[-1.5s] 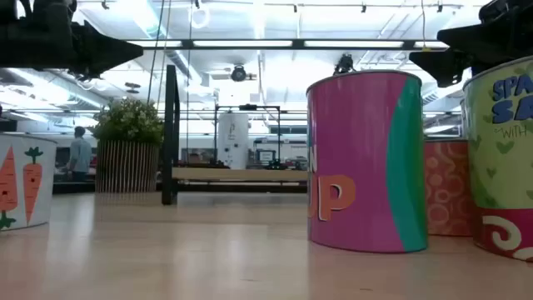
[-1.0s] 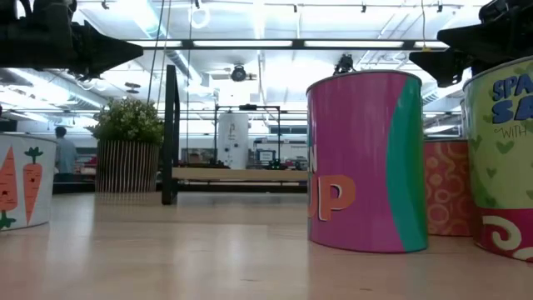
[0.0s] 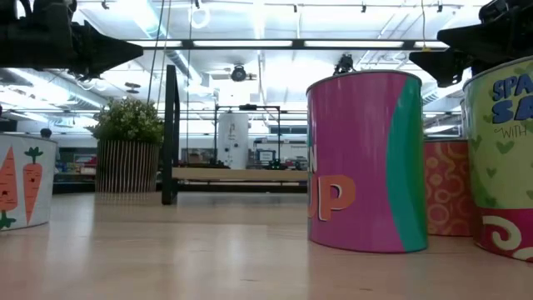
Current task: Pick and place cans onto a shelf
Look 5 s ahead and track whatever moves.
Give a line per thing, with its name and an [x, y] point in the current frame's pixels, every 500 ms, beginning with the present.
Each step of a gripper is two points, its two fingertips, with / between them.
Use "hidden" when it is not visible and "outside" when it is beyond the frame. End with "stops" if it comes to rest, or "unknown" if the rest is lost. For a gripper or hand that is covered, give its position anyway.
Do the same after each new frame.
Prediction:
sliced carrots can: [3, 182] [3, 182] [3, 182] [3, 182] [8, 182] [21, 182] [73, 183] [125, 183] [153, 183] [174, 183] [191, 176]
robot's left gripper: [144, 53]/[143, 51] [126, 28]/[121, 22] [90, 8]/outside [60, 90]/[8, 58] outside [6, 194]/outside [81, 192]/[14, 192] [131, 173]/[81, 167] [159, 175]/[114, 176] [173, 172]/[148, 168] [196, 177]/[169, 178]
robot's right gripper: [434, 38]/[408, 57] [434, 38]/[408, 57] [434, 38]/[408, 57] [437, 10]/[412, 36] outside/[413, 27] [429, 7]/[407, 36] [425, 8]/[404, 38] [423, 10]/[403, 41] [423, 10]/[402, 41] [423, 10]/[402, 42] [420, 15]/[400, 46]

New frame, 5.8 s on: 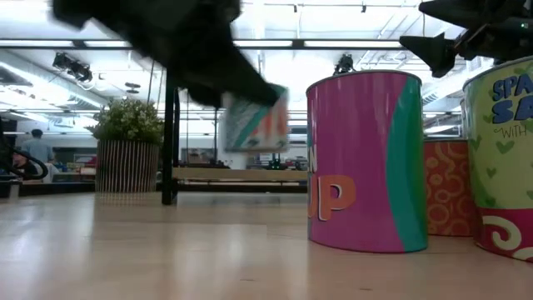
robot's left gripper: [265, 114]/[272, 102] [322, 97]/[341, 90] [339, 135]/[358, 132] [338, 152]/[358, 150] [336, 141]/[353, 146] [340, 129]/[355, 134] [356, 84]/[369, 82] [338, 87]/[350, 87] [298, 44]/[306, 31] [247, 19]/[248, 4] outside
robot's right gripper: [415, 10]/[398, 40] [405, 30]/[395, 51] [404, 28]/[395, 49] [405, 27]/[395, 49] [407, 24]/[395, 48] [408, 28]/[395, 51] [414, 23]/[392, 45] [414, 15]/[385, 37] [384, 18]/[358, 38] outside/[331, 19] [393, 21]/[367, 48]

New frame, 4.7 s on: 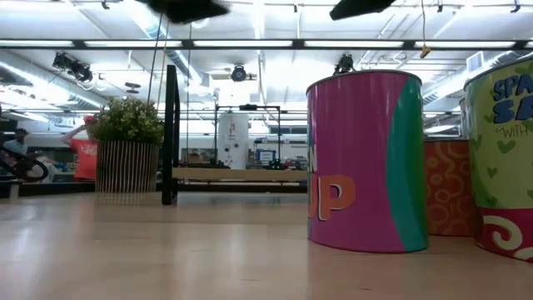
robot's left gripper: [229, 10]/outside [200, 1]/outside [181, 0]/outside [182, 5]/outside stops
robot's right gripper: outside/[332, 18] [421, 32]/[391, 61] [458, 56]/[422, 86] [505, 71]/[422, 96] outside/[440, 109] [502, 20]/[409, 65] [506, 26]/[411, 63] outside/[458, 84] outside/[463, 87] outside/[453, 113] [531, 88]/[451, 99]

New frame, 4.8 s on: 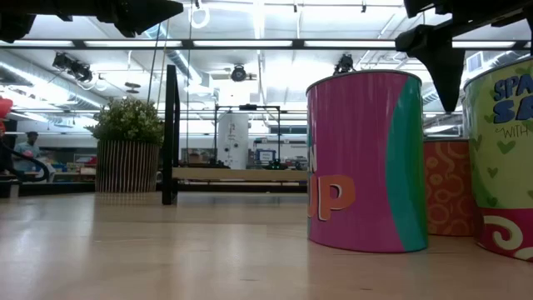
short orange patterned can: [435, 187] [424, 187] [414, 187] [414, 187] [408, 187] [404, 187] [400, 187] [394, 186] [386, 186] stops
yellow and teal can: [505, 162] [505, 157] [505, 153] [508, 156] [501, 155] [497, 154] [490, 131] [438, 102] [331, 97] [323, 134] [319, 144]
robot's right gripper: outside/[456, 113] outside/[453, 109] outside/[461, 115] outside/[481, 112] outside/[482, 151] outside/[473, 152] outside/[463, 151] [468, 52]/[404, 71] [328, 94]/[309, 95] [320, 135]/[305, 137] [319, 131]/[305, 130]

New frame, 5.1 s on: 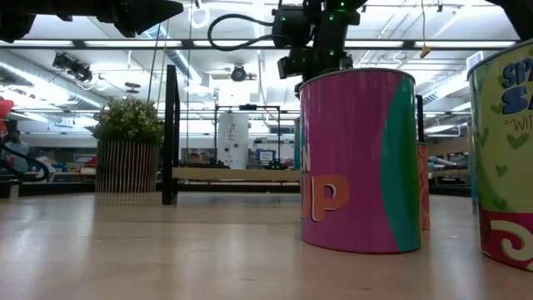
robot's right gripper: [319, 131]/[306, 129] [305, 129]/[292, 122] [304, 132]/[294, 124] [301, 113]/[291, 103] [368, 68]/[336, 83] [411, 63]/[379, 83] [420, 29]/[376, 66] outside/[482, 60] outside/[517, 74] outside/[525, 109] outside

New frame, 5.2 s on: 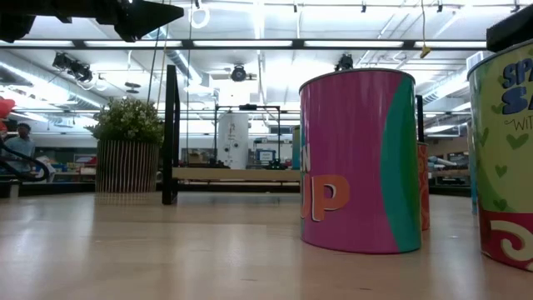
robot's right gripper: outside outside outside outside/[460, 122] [375, 132]/[341, 128] [343, 147]/[322, 147] [342, 149]/[320, 147] [339, 145]/[319, 137] [316, 139]/[292, 125] [320, 147]/[295, 130] [324, 99]/[300, 106]

